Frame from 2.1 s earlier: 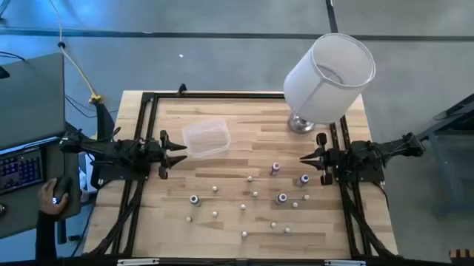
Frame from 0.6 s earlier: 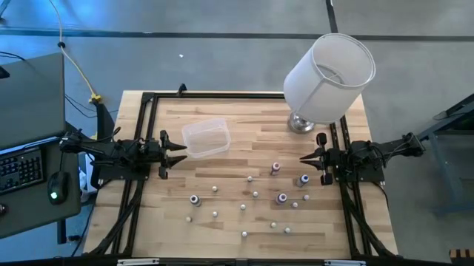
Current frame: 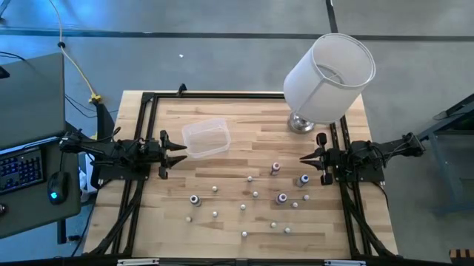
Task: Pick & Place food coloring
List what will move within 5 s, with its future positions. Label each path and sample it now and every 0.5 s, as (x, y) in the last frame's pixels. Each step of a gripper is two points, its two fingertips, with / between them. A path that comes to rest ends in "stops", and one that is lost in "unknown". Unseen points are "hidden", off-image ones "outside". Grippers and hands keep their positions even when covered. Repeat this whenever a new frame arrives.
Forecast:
robot's right gripper: (300, 161)/(300, 159) (300, 161)/(300, 159) (300, 161)/(300, 159) (300, 160)/(300, 159) (306, 153)/(306, 151) (304, 169)/(303, 168) (299, 177)/(298, 175) (296, 167)/(295, 166) (297, 173)/(296, 169) (299, 180)/(297, 174) (298, 181)/(296, 176)

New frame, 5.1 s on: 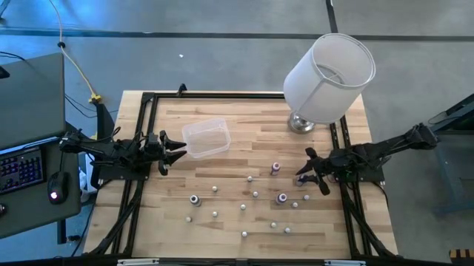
blue food coloring bottle: (301, 180) (298, 174) (295, 169) (287, 163) (261, 152) (235, 142) hidden hidden hidden hidden hidden
robot's right gripper: (297, 180)/(295, 174) (295, 176)/(295, 175) (293, 174)/(293, 173) (293, 151)/(293, 150) (277, 142)/(277, 141) (227, 135)/(228, 134) (208, 120)/(209, 118) (213, 116)/(214, 114) (214, 115)/(215, 113) (200, 125)/(202, 120) (238, 138)/(238, 133)

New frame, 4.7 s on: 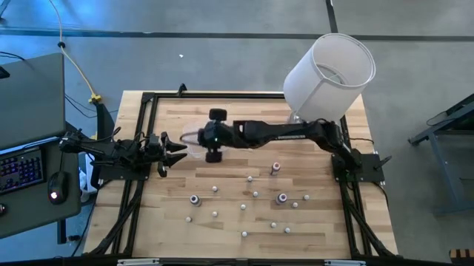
red food coloring bottle: (275, 169) (275, 169) (275, 169) (275, 169) (274, 170) (274, 169) (274, 169) (274, 169) (274, 169) (253, 159) (231, 143)
robot's right gripper: (204, 136)/(205, 130) (254, 148)/(255, 142) (266, 167)/(267, 162) (274, 165)/(275, 160) (273, 166)/(274, 161) (273, 162)/(274, 157) (272, 162)/(273, 157) (273, 167)/(274, 162) (274, 165)/(274, 163) (267, 153)/(267, 151) (222, 138)/(222, 137)

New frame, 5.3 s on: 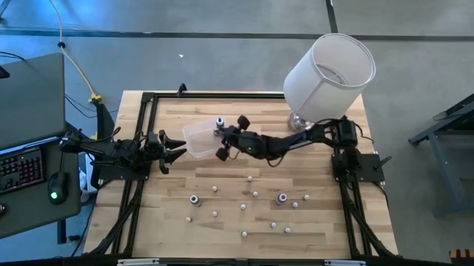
purple food coloring bottle: (281, 199) (281, 199) (281, 199) (281, 199) hidden (281, 199) (281, 199) (281, 199) (279, 199) (250, 194) (242, 172)
robot's right gripper: (216, 130)/(217, 129) (222, 125)/(224, 123) (222, 125)/(225, 122) (223, 147)/(224, 141) (259, 177)/(259, 172) (270, 192)/(269, 187) (281, 197)/(279, 192) (280, 201)/(278, 197) (277, 200)/(276, 198) (254, 196)/(253, 194) (215, 140)/(216, 138)

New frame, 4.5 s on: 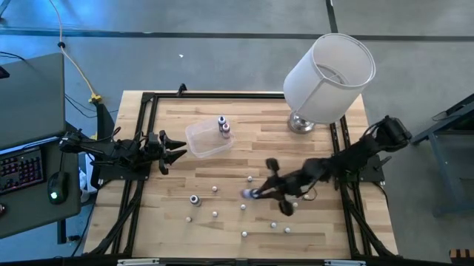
purple food coloring bottle: (250, 194) (242, 172) (234, 150) (229, 137) hidden (230, 137) stops
robot's left gripper: (186, 145)/(187, 151) (186, 144)/(187, 151) (186, 145)/(187, 151) (186, 145)/(187, 151) (186, 145)/(187, 151) (185, 142)/(186, 148) (182, 159)/(178, 168) (199, 182)/(194, 190) (196, 191)/(190, 198) (200, 196)/(194, 203) (196, 201)/(194, 203)
robot's right gripper: (254, 196)/(253, 194) (215, 140)/(216, 138) (220, 133)/(220, 131) (222, 135)/(223, 132) (221, 137)/(223, 131) (216, 171)/(215, 163) (254, 168)/(254, 160) (261, 166)/(263, 158) (280, 153)/(282, 145) (289, 161)/(289, 153) (289, 161)/(289, 153)

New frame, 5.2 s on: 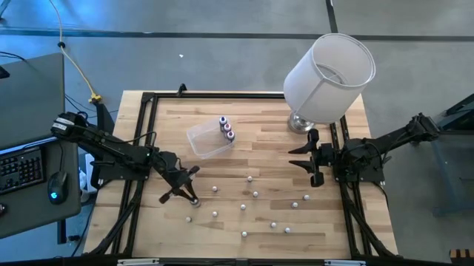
black food coloring bottle: (195, 202) (196, 200) (210, 188) (215, 149) (213, 128) stops
small white-capped bottle: (215, 189) (215, 189) (216, 188) (227, 184) (227, 183) (227, 183) (227, 183) (227, 183) (227, 183) (227, 183) hidden
robot's left gripper: (197, 199)/(195, 201) (198, 197)/(195, 201) (209, 186)/(209, 187) (219, 145)/(220, 146) (214, 121)/(215, 123) (219, 122)/(220, 124) (218, 120)/(220, 124) (219, 119)/(221, 123) (217, 112)/(220, 118) (215, 167)/(215, 174) (226, 178)/(227, 185)

